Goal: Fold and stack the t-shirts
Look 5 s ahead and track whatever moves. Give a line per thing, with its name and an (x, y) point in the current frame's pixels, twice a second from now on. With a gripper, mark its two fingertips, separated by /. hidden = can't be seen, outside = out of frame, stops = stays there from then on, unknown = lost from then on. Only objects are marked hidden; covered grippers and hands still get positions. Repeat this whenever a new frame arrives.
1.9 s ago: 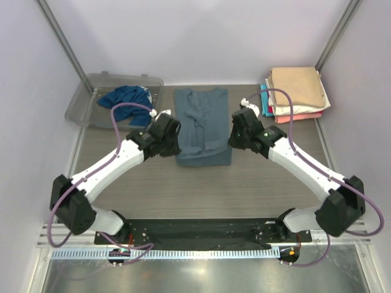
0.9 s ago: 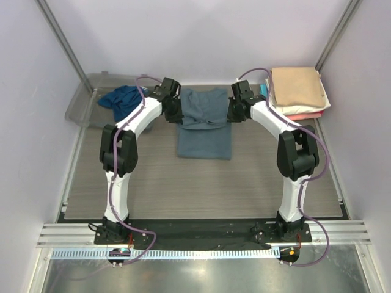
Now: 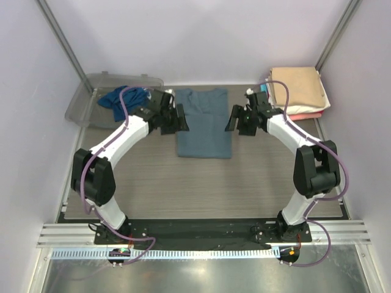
grey-blue t-shirt: (203, 124) (203, 124) (203, 125) (203, 125) (203, 125) (203, 125) (203, 125) (203, 128) (207, 155) (212, 173) (211, 172)
robot's left gripper: (176, 132)/(188, 129) (184, 148)/(191, 146) (180, 152)/(190, 150) (173, 146)/(186, 144) (173, 159)/(185, 156) (177, 159)/(185, 157) (179, 157)/(181, 157) (180, 159)/(180, 159) (188, 183)/(188, 183) (185, 187)/(185, 187) (177, 164)/(177, 164)
robot's right gripper: (226, 130)/(239, 134) (215, 145)/(222, 149) (219, 152)/(226, 156) (224, 144)/(236, 148) (225, 156)/(235, 160) (225, 156)/(232, 160) (227, 158)/(229, 159) (230, 160)/(230, 160) (244, 168)/(245, 168) (254, 170)/(255, 170) (245, 153)/(245, 153)

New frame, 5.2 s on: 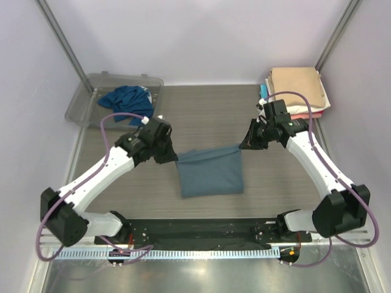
grey-blue t-shirt: (210, 172) (210, 166) (210, 161) (210, 161) (209, 161) (206, 162) (246, 114) (264, 91) (282, 78) (291, 78) (295, 80)
robot's left gripper: (176, 158)/(176, 158) (178, 147)/(178, 147) (170, 138)/(182, 135) (147, 147)/(162, 145) (127, 167)/(145, 164) (128, 169)/(146, 165) (128, 165)/(146, 161) (129, 165)/(147, 162) stops
robot's right gripper: (242, 147)/(242, 147) (235, 139)/(235, 140) (231, 132)/(249, 138) (231, 150)/(247, 156) (224, 149)/(230, 153) (222, 151)/(223, 152) (249, 98)/(251, 98) (269, 75)/(271, 75) (291, 63)/(293, 63) (304, 64)/(306, 64) (313, 70)/(315, 70)

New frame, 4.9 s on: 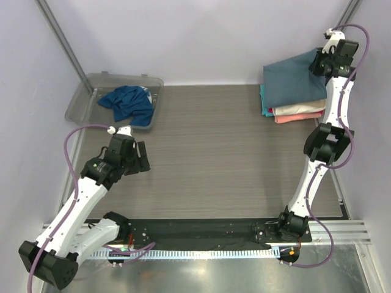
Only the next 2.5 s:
grey-blue t-shirt: (294, 80) (297, 82) (297, 83) (297, 84) stops
robot's right gripper: (311, 67)/(313, 67) (312, 77)/(315, 77) (315, 72)/(334, 75) (318, 36)/(337, 43) (267, 88)/(283, 90) (277, 70)/(296, 72)

